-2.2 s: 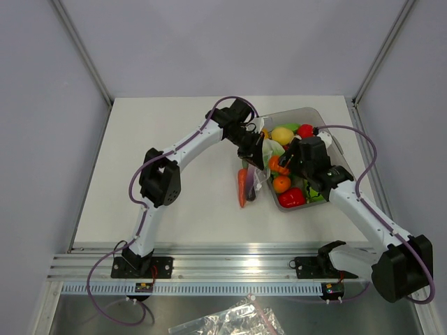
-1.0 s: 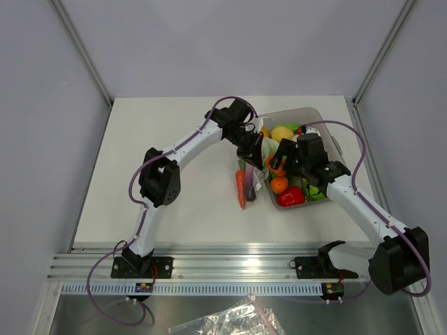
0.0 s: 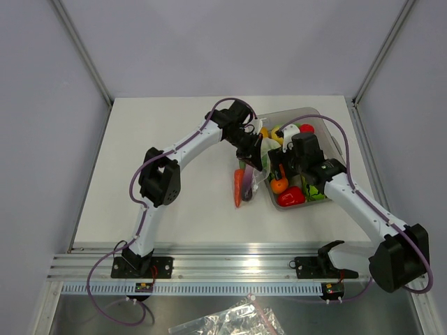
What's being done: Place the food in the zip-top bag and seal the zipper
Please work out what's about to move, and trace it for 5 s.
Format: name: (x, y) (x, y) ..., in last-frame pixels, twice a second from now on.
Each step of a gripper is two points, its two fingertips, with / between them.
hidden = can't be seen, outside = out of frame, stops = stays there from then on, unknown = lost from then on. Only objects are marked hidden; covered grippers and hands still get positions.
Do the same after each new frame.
clear zip-top bag: (253, 174) (252, 173) (251, 173) (251, 172) (251, 172) (247, 172) (243, 172) (251, 167) (256, 167) (253, 172) (253, 173)
orange toy carrot: (238, 184) (237, 184) (235, 184) (239, 183) (244, 182) (238, 180) (233, 176) (241, 170) (246, 174) (244, 184) (247, 183)
purple toy eggplant: (247, 184) (246, 184) (245, 183) (247, 181) (251, 180) (246, 179) (242, 175) (248, 171) (253, 175) (250, 183) (252, 180)
orange toy pumpkin: (281, 168) (285, 167) (288, 164) (278, 158) (265, 152) (264, 160) (264, 166) (271, 168) (281, 168) (293, 167) (296, 177)
robot's left gripper: (262, 169)/(262, 169) (262, 170)/(262, 170) (260, 170)/(260, 170) (259, 165)/(259, 165) (257, 163)/(257, 163) (253, 162)/(253, 162) (259, 159)/(259, 159) (272, 160)/(272, 160) (260, 163)/(260, 163) stops
robot's right gripper: (273, 170)/(291, 161) (275, 167)/(296, 158) (279, 165)/(298, 159) (272, 152)/(291, 147) (257, 154)/(274, 151) (255, 158)/(272, 156) (253, 167)/(270, 162) (258, 167)/(276, 163) (278, 163)/(298, 162) (277, 152)/(296, 154) (260, 160)/(270, 161)

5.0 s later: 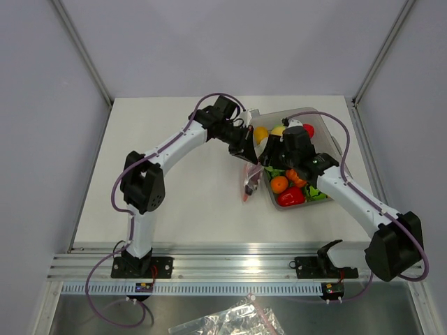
clear zip-top bag: (253, 173) (252, 165) (237, 165) (234, 167) (232, 170) (234, 171) (236, 171) (236, 171) stops
orange toy carrot: (247, 183) (247, 178) (229, 177) stops
purple toy eggplant: (251, 181) (251, 174) (234, 174) (231, 176) stops
orange toy pumpkin: (296, 177) (297, 176) (297, 176) (297, 176) (297, 176) (298, 176) (298, 176) (300, 171) (298, 161) (260, 144) (253, 153)
robot's left gripper: (258, 162)/(258, 162) (249, 162)/(249, 162) (234, 156)/(234, 156) (234, 159)/(234, 159) (236, 162)/(236, 162) (236, 159)/(236, 159) stops
robot's right gripper: (260, 159)/(271, 161) (264, 151)/(264, 151) (256, 159)/(256, 159) (253, 161)/(259, 161) (253, 157)/(263, 157) (285, 164)/(308, 166) (288, 176)/(311, 175) (293, 173)/(304, 173) (291, 157)/(308, 157) (242, 141)/(256, 140) (240, 150)/(254, 151)

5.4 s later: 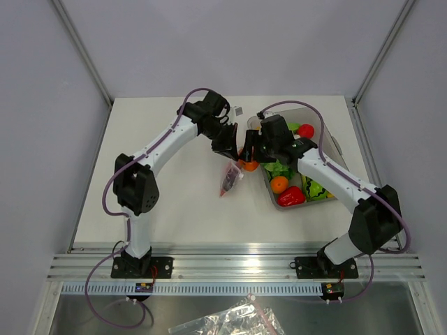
clear zip-top bag: (232, 174) (237, 174) (240, 173) (241, 171) (246, 165) (240, 165) (236, 165) (244, 168) (229, 165) (226, 168) (229, 170)
orange toy carrot: (226, 179) (230, 179) (232, 181) (233, 181) (245, 179) (236, 177) (229, 177) (248, 181) (226, 174) (219, 181) (221, 182)
purple toy eggplant: (230, 179) (235, 178) (237, 178) (238, 179) (247, 176) (239, 175) (232, 175) (249, 180) (228, 173) (222, 179) (224, 180)
orange toy pumpkin: (249, 161) (250, 161) (250, 159) (249, 158) (247, 154) (241, 157) (238, 161) (244, 167) (233, 162) (229, 166) (231, 167)
robot's left gripper: (238, 159)/(238, 159) (240, 159)/(240, 159) (241, 158)/(241, 158) (241, 158)/(241, 158) (239, 157)/(239, 157) (229, 149)/(229, 149) (231, 154)/(231, 154) (234, 163)/(234, 163) (224, 143)/(224, 143) (223, 159)/(223, 159) (226, 159)/(226, 159)
robot's right gripper: (242, 157)/(256, 157) (241, 158)/(261, 157) (241, 152)/(258, 152) (255, 160)/(264, 160) (258, 157)/(258, 157) (254, 156)/(254, 156) (251, 153)/(251, 153) (248, 159)/(248, 159) (240, 157)/(240, 157) (235, 161)/(244, 160) (240, 142)/(253, 139)

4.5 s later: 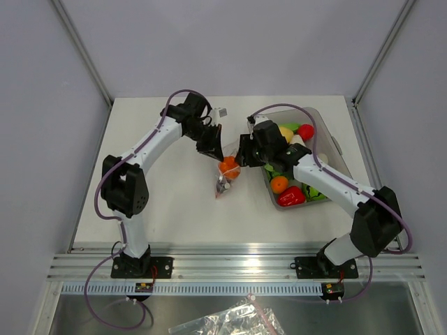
clear zip-top bag: (227, 170) (229, 170) (229, 168) (226, 167) (223, 164) (223, 163) (222, 162) (223, 161) (220, 163) (221, 158) (225, 164)
orange toy carrot: (221, 183) (221, 182) (219, 179) (217, 177) (214, 176) (214, 175) (214, 174) (214, 173) (213, 175) (213, 167) (216, 174)
purple toy eggplant: (223, 181) (224, 180) (223, 178) (220, 176) (218, 174) (217, 173) (217, 172) (217, 172) (215, 174) (212, 165) (213, 168)
orange toy pumpkin: (229, 167) (231, 167) (232, 166) (228, 164) (225, 162) (223, 162) (221, 162) (222, 161) (220, 162) (221, 157) (225, 162)
robot's left gripper: (223, 159)/(223, 159) (226, 159)/(226, 159) (226, 156)/(226, 156) (211, 142)/(228, 149) (201, 167)/(216, 180) (200, 162)/(215, 171) (201, 163)/(217, 172) (207, 167)/(218, 173) (211, 167)/(211, 167) (205, 151)/(205, 151) (215, 153)/(215, 153)
robot's right gripper: (236, 160)/(246, 159) (239, 141)/(251, 139) (240, 151)/(241, 151) (241, 151)/(241, 151) (237, 146)/(237, 146) (235, 147)/(235, 147) (234, 146)/(234, 146) (234, 145)/(234, 145) (233, 145)/(233, 145) (237, 158)/(244, 160) (250, 144)/(255, 141)

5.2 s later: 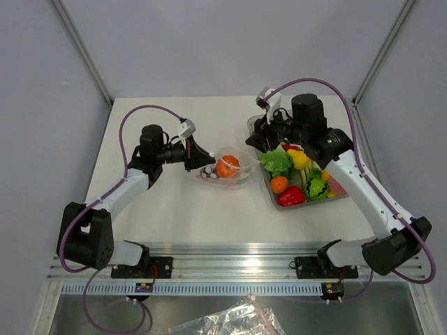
clear zip-top bag: (228, 168) (227, 170) (226, 174) (226, 174) (226, 174) (225, 174) (223, 175) (224, 175) (222, 177) (218, 176) (213, 172)
orange toy carrot: (217, 179) (217, 179) (216, 183) (215, 184) (215, 182) (214, 181) (212, 185) (214, 184) (213, 186) (210, 181) (207, 174)
purple toy eggplant: (214, 172) (214, 174) (212, 177) (212, 177) (212, 176) (211, 177) (209, 178) (210, 178) (209, 179) (205, 175) (203, 170)
orange toy pumpkin: (228, 166) (227, 168) (226, 171) (226, 172) (226, 172) (224, 174) (223, 173) (224, 172) (223, 173) (219, 173) (216, 169)
robot's left gripper: (215, 159)/(215, 159) (214, 162)/(214, 162) (214, 164)/(214, 165) (214, 164)/(214, 165) (214, 165)/(214, 165) (209, 161)/(211, 169) (208, 167)/(210, 175) (210, 164)/(210, 164) (208, 166)/(208, 166) (204, 159)/(204, 159) (198, 153)/(198, 153)
robot's right gripper: (247, 141)/(252, 134) (221, 160)/(221, 149) (216, 165)/(215, 155) (210, 163)/(209, 155) (210, 162)/(209, 159) (208, 162)/(208, 160) (207, 159)/(207, 159) (207, 158)/(207, 158) (208, 160)/(208, 160) (218, 163)/(218, 163) (229, 166)/(229, 166)

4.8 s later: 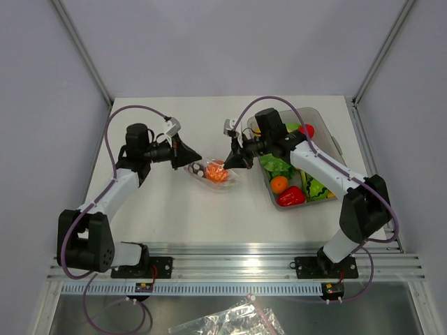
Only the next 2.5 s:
clear zip-top bag: (214, 173) (212, 171) (213, 170) (201, 163) (197, 151) (208, 147)
orange toy carrot: (207, 175) (207, 173) (208, 172) (196, 165) (192, 155) (203, 149)
purple toy eggplant: (203, 171) (203, 169) (203, 167) (191, 161) (187, 151) (199, 147)
orange toy pumpkin: (217, 171) (215, 168) (215, 166) (203, 161) (200, 149) (210, 145)
robot's left gripper: (201, 156)/(201, 156) (195, 151)/(195, 151) (192, 149)/(192, 149) (189, 147)/(189, 147) (184, 136)/(184, 136) (196, 118)/(196, 118)
robot's right gripper: (225, 166)/(225, 166) (234, 166)/(234, 166) (241, 169)/(241, 169) (239, 165)/(241, 159) (241, 136)/(261, 125) (271, 131)/(296, 133)

